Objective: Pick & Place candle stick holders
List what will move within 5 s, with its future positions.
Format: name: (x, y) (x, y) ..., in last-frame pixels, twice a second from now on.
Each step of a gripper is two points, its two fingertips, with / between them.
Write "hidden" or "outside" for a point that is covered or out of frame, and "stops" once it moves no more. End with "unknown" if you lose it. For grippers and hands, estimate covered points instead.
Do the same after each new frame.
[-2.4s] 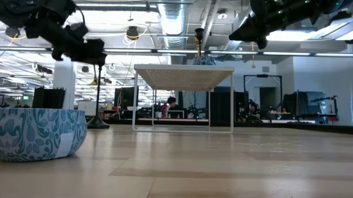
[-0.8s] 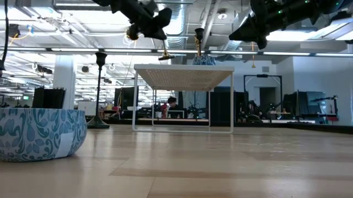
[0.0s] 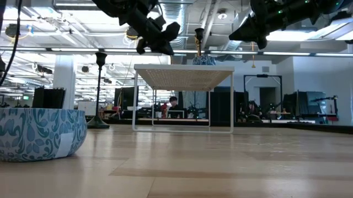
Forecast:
left black gripper: (171, 56)/(174, 54) (169, 58)/(172, 57) (168, 60)/(171, 59) (170, 64)/(173, 63) (171, 66)/(175, 64) (170, 66)/(176, 64) (170, 64)/(179, 62) (168, 48)/(178, 43) outside outside outside

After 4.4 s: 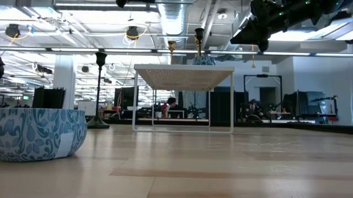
left black gripper: outside outside outside (97, 30)/(100, 29) (85, 59)/(88, 58) (82, 76)/(87, 75) (85, 84)/(95, 82) (86, 89)/(103, 84) (91, 92)/(110, 88) (96, 93)/(110, 91) (101, 92)/(109, 91)

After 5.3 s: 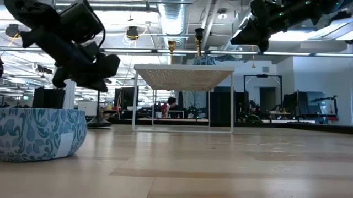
tall black candlestick holder: (99, 90) (114, 58) (129, 26) (144, 30) (159, 34) (169, 39) (171, 42) (172, 43) stops
left black gripper: (104, 92)/(108, 91) (118, 58)/(122, 57) (133, 25)/(136, 24) (148, 30)/(151, 29) (163, 35)/(166, 34) (173, 41)/(176, 40) (175, 47)/(178, 46) (176, 48)/(180, 47) (176, 50)/(181, 48) (174, 51)/(184, 48) (173, 31)/(183, 23)

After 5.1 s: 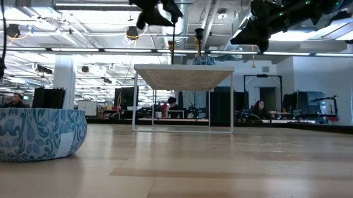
left black gripper: (173, 26)/(183, 16) outside outside outside outside outside outside outside outside outside (66, 31)/(82, 30)

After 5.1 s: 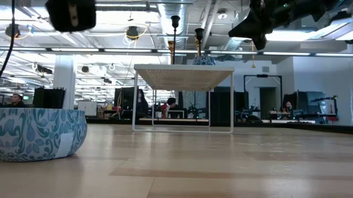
blue floral patterned bowl: (35, 134) (35, 134) (35, 134) (35, 134) (34, 134) (32, 135) (31, 135) (39, 122) (44, 87) (67, 66) (107, 58)
left black gripper: (66, 31)/(82, 30) (54, 61)/(67, 54) (67, 54)/(78, 56) (79, 67)/(85, 72) (64, 91)/(70, 94) (52, 113)/(62, 113) (43, 130)/(55, 128) (45, 124)/(55, 122) (43, 95)/(52, 93) (64, 72)/(71, 70) (101, 61)/(107, 60)

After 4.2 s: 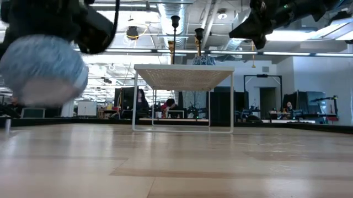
blue floral patterned bowl: (44, 70) (83, 62) (123, 54) (156, 49) (163, 53) (169, 57) (169, 59) stops
left black gripper: (42, 78)/(50, 76) (79, 67)/(85, 66) (116, 57)/(121, 55) (147, 49)/(151, 48) (153, 53)/(158, 52) (158, 57)/(163, 55) outside outside outside outside outside
right black gripper: (229, 35)/(230, 37) (230, 37)/(231, 40) (231, 39)/(232, 42) (232, 41)/(233, 44) (232, 43)/(233, 46) (232, 43)/(234, 47) (232, 44)/(234, 47) (232, 44)/(234, 47) (232, 33)/(234, 36) (237, 17)/(238, 21) (248, 6)/(249, 9)

